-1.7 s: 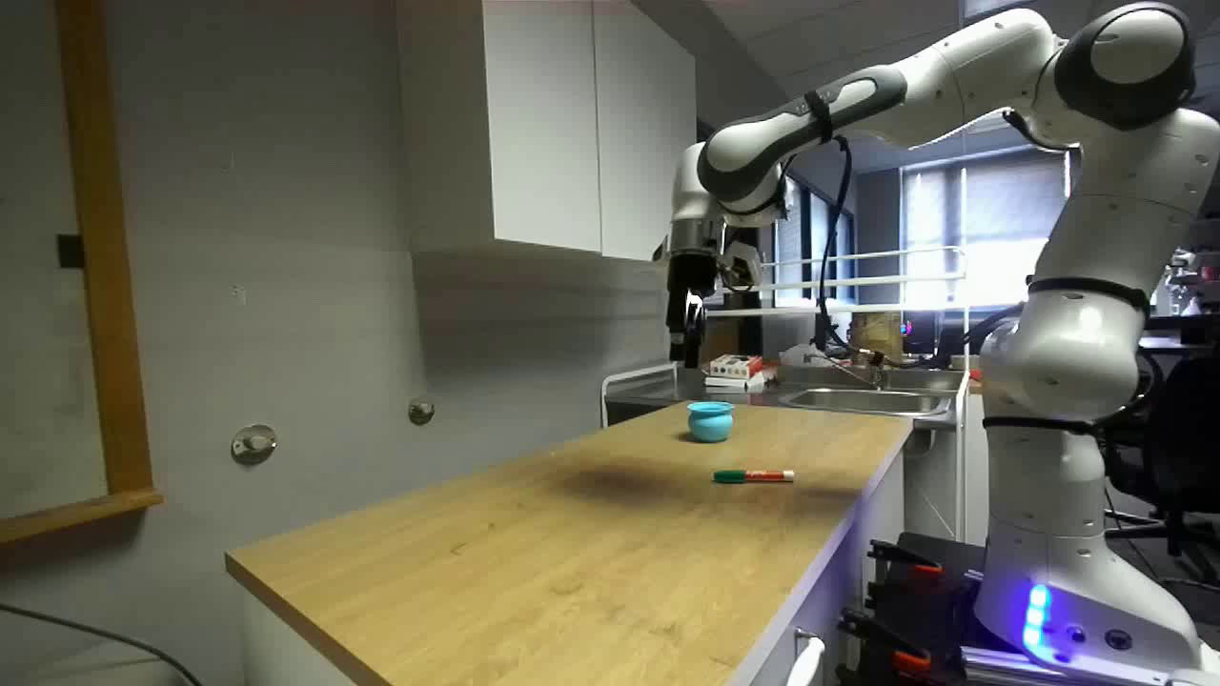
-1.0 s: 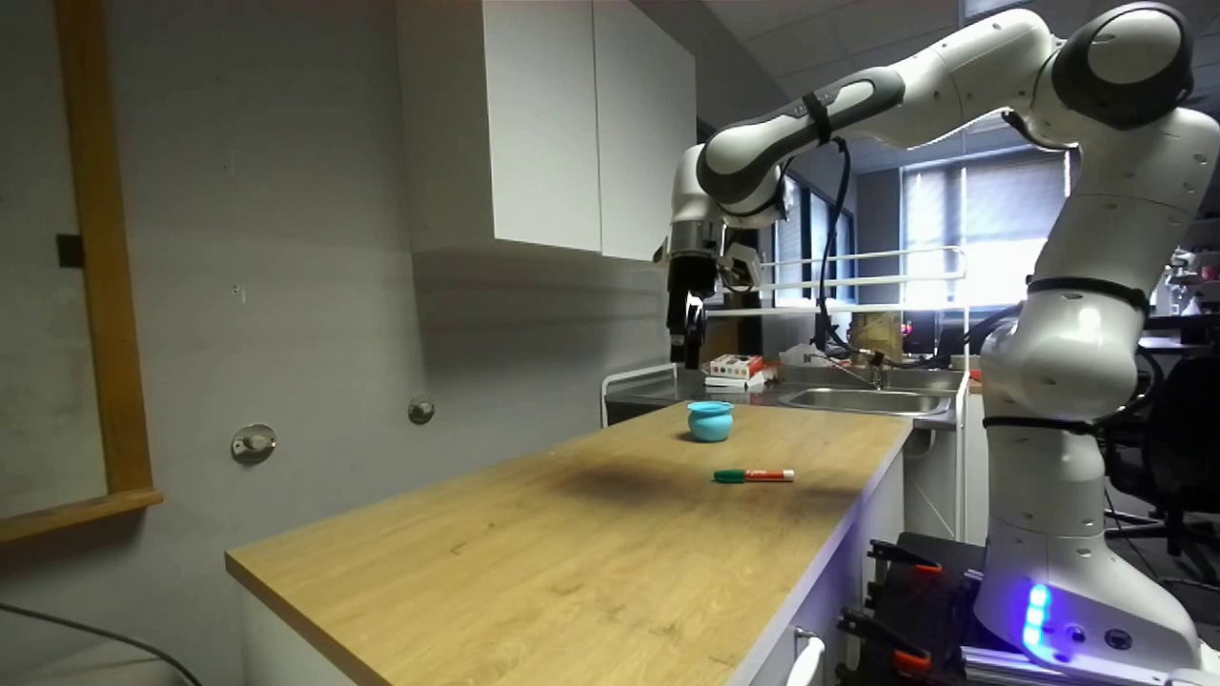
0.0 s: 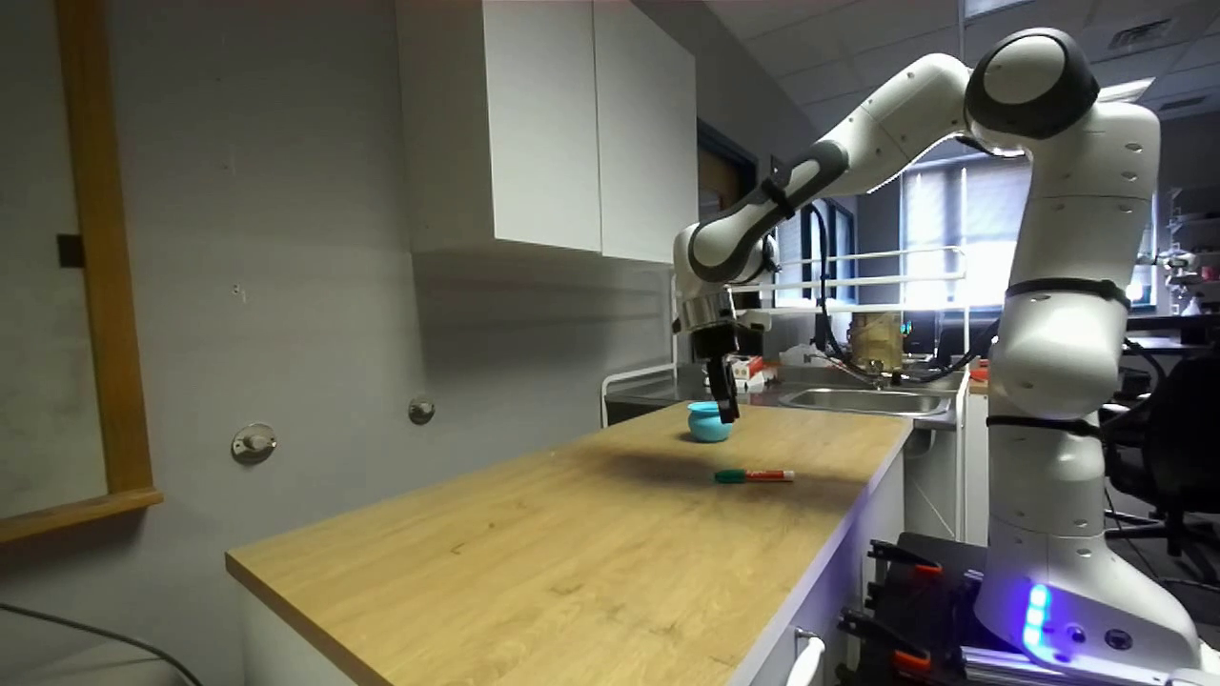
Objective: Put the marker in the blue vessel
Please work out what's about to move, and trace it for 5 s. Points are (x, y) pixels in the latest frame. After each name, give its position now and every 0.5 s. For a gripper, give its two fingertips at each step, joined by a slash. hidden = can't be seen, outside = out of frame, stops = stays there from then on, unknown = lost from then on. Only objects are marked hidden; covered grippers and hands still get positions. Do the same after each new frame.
gripper: (733, 416)/(728, 421) (739, 429)/(736, 434) (741, 443)/(739, 450) (744, 461)/(746, 470) (747, 472)/(751, 482) (751, 468)/(753, 471) (744, 438)/(745, 439) (743, 435)/(744, 442) (748, 449)/(751, 462) (753, 465)/(755, 479) (750, 467)/(751, 478)

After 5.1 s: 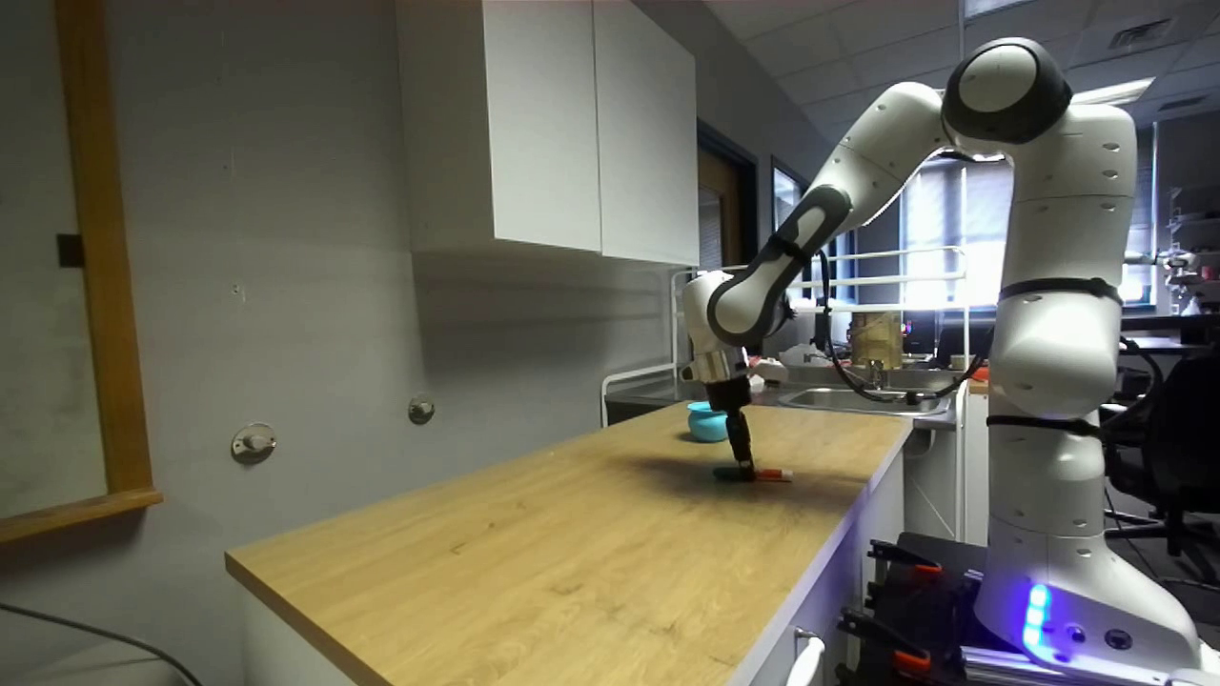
green-capped marker: (751, 475) (748, 470) (722, 430) (693, 377) (666, 319) (656, 301) (650, 333) (672, 364) (684, 365) (695, 364) (701, 373)
gripper: (748, 468)/(749, 476) (745, 469)/(745, 472) (730, 439)/(730, 442) (674, 366)/(673, 369) (654, 305)/(651, 307) (657, 299)/(653, 301) (653, 335)/(647, 335) (671, 369)/(665, 369) (693, 365)/(687, 364) (700, 367)/(693, 366) (713, 382)/(705, 381)

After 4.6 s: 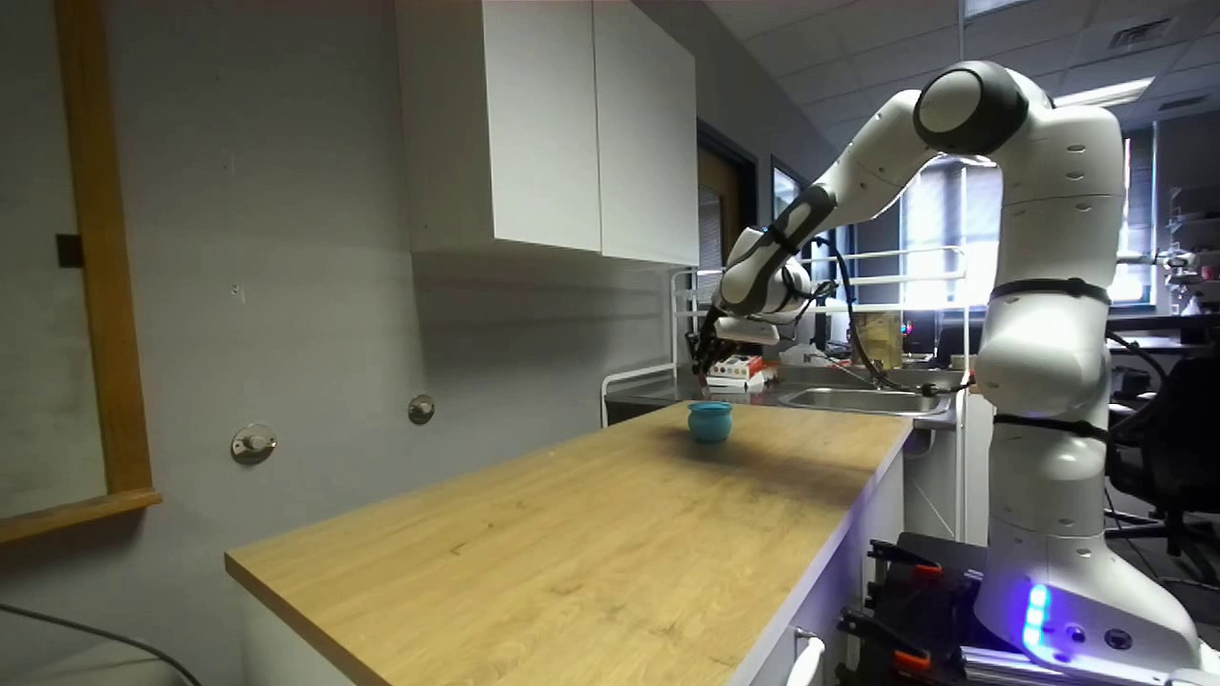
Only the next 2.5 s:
green-capped marker: (698, 364) (702, 376) (707, 387) (711, 399) (714, 403) (717, 408)
gripper: (702, 370)/(695, 370) (714, 383)/(707, 383) (714, 391)/(707, 391) (717, 396)/(704, 397) (723, 392)/(691, 394) (717, 377)/(682, 378)

